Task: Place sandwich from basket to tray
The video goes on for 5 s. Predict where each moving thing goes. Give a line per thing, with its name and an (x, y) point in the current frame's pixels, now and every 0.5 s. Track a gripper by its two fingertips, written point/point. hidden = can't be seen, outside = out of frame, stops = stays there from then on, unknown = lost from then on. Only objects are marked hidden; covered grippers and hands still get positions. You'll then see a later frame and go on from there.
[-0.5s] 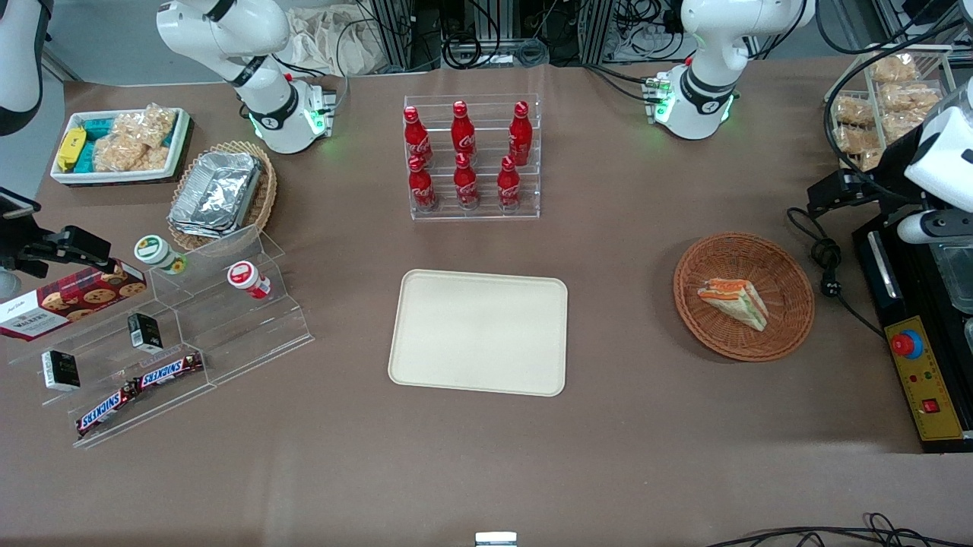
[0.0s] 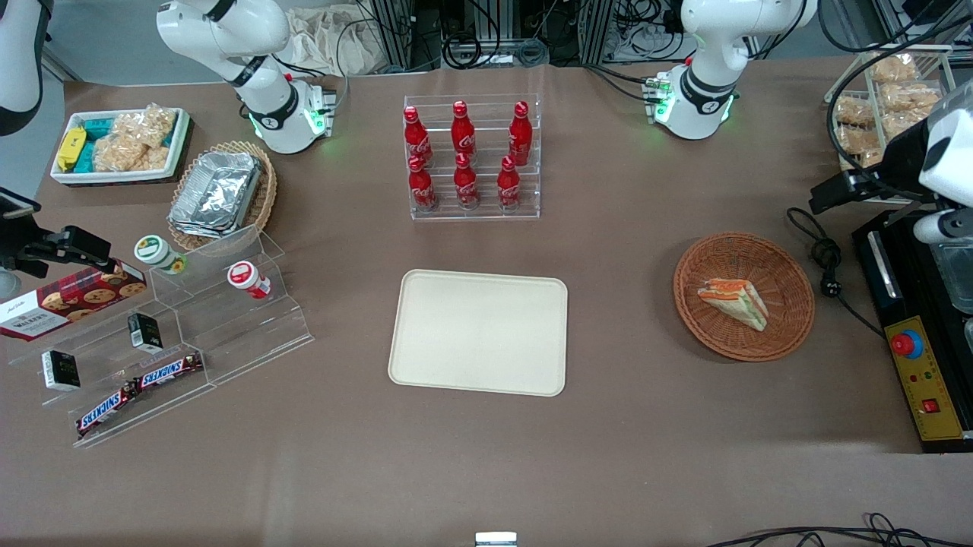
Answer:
wrapped triangular sandwich: (736, 301) (736, 301) (736, 301) (736, 301) (738, 302) (721, 296) (638, 283) (565, 317) (545, 333) stops
gripper: (818, 218)/(877, 203) (781, 268)/(820, 237) (744, 293)/(770, 261) (733, 311)/(752, 278) (736, 309)/(746, 291) (746, 292)/(757, 283) (629, 264)/(639, 262) (553, 295)/(562, 296) (541, 315)/(551, 317) (534, 322)/(572, 324) (603, 303)/(652, 298)

